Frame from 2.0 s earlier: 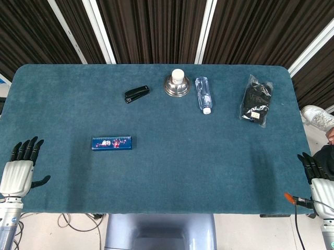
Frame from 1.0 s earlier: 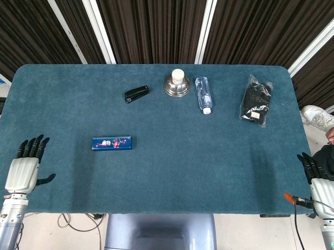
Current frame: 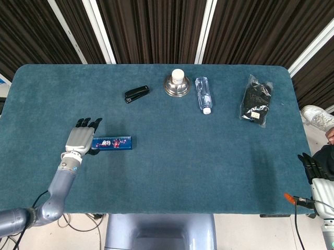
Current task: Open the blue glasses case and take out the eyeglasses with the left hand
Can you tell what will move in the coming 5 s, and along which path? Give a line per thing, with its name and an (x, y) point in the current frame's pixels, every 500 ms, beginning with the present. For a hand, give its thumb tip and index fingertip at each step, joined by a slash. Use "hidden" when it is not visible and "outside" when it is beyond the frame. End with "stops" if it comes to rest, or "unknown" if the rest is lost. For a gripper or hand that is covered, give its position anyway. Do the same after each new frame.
left robot hand: (99, 150)/(101, 118) (106, 149)/(110, 123) (110, 149)/(114, 126) (111, 149)/(116, 126) (111, 149)/(116, 126) (111, 148)/(116, 125) (112, 147)/(116, 124) (112, 146)/(117, 125) (111, 146)/(116, 124) (111, 142)/(116, 121) (111, 139)/(116, 119)

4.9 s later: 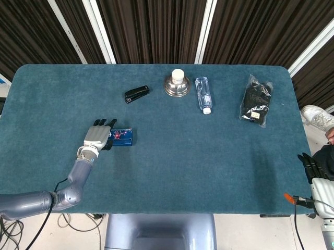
blue glasses case: (113, 137) (114, 136) (114, 136) (114, 135) (114, 131) (115, 130) (114, 131) (113, 133) (112, 138) (112, 144) (115, 151)
wire-frame eyeglasses: hidden (115, 137) (115, 137) (115, 137) (115, 137) (115, 137) (114, 139) (114, 140) (116, 143) (120, 147) (123, 150)
left robot hand: (111, 140)/(116, 120) (111, 134)/(116, 117) (111, 132)/(114, 111) (111, 144)/(115, 119) (108, 152)/(112, 126) (107, 157)/(112, 132) (102, 157)/(107, 132) (100, 160)/(106, 135) (104, 165)/(110, 140) (111, 171)/(120, 146) (119, 175)/(129, 150)

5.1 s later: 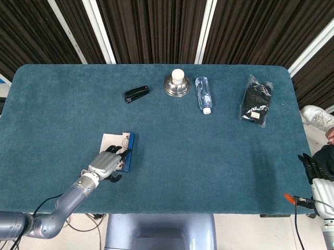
blue glasses case: (116, 152) (116, 153) (116, 153) (116, 153) (116, 153) (114, 159) (111, 165) (109, 171) (108, 176) (108, 179) (109, 181)
wire-frame eyeglasses: (124, 151) (125, 152) (125, 152) (125, 152) (125, 152) (121, 155) (117, 158) (114, 161) (112, 166) (111, 168) (110, 170)
left robot hand: (121, 176)/(131, 151) (121, 168)/(130, 142) (126, 157)/(138, 133) (133, 154)/(148, 132) (130, 152)/(144, 130) (121, 154)/(135, 131) (113, 157)/(127, 133) (106, 163)/(121, 139) (102, 168)/(116, 144) (98, 172)/(113, 148) (93, 176)/(109, 151)

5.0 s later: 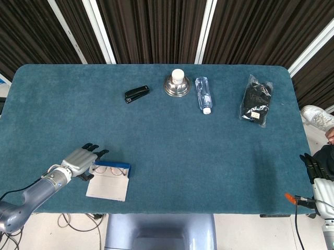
blue glasses case: (109, 181) (109, 181) (109, 181) (109, 181) (109, 181) (109, 181) (109, 181) (110, 178) (112, 171) (114, 160) (116, 152)
wire-frame eyeglasses: (110, 170) (109, 171) (109, 171) (109, 171) (109, 171) (109, 171) (109, 171) (110, 168) (110, 161) (112, 151) (113, 142)
left robot hand: (93, 176)/(109, 151) (92, 177)/(107, 152) (99, 169)/(112, 144) (107, 168)/(120, 143) (108, 169)/(122, 143) (109, 169)/(123, 144) (109, 169)/(123, 145) (110, 165)/(122, 144) (110, 158)/(121, 137) (112, 147)/(124, 127) (113, 140)/(126, 121)

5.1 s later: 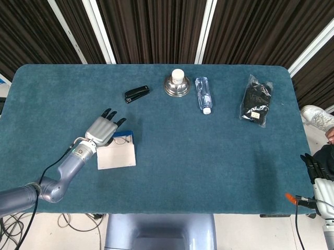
blue glasses case: (116, 151) (116, 146) (116, 145) (116, 143) (115, 141) (112, 137) (109, 135) stops
wire-frame eyeglasses: (113, 141) (114, 142) (114, 151) (115, 154) (114, 152) (113, 151) stops
left robot hand: (113, 139)/(126, 119) (113, 136)/(129, 118) (113, 135)/(129, 118) (112, 133)/(129, 116) (111, 130)/(127, 113) (107, 127)/(122, 110) (103, 127)/(117, 109) (102, 130)/(115, 109) (104, 142)/(117, 122) (102, 150)/(114, 132) (103, 149)/(115, 131)

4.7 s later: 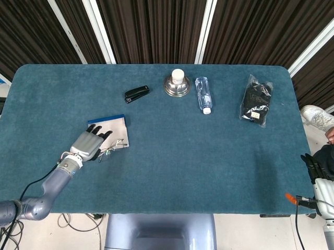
wire-frame eyeglasses: (111, 149) (111, 149) (112, 150) (116, 154) stops
left robot hand: (100, 150)/(112, 132) (105, 149)/(117, 131) (115, 152)/(127, 135) (125, 158)/(137, 142) (127, 161)/(141, 143) (123, 157)/(135, 136) (120, 154)/(127, 139) (117, 152)/(119, 143) (115, 154)/(117, 147) (114, 155)/(116, 149) (114, 155)/(116, 150)

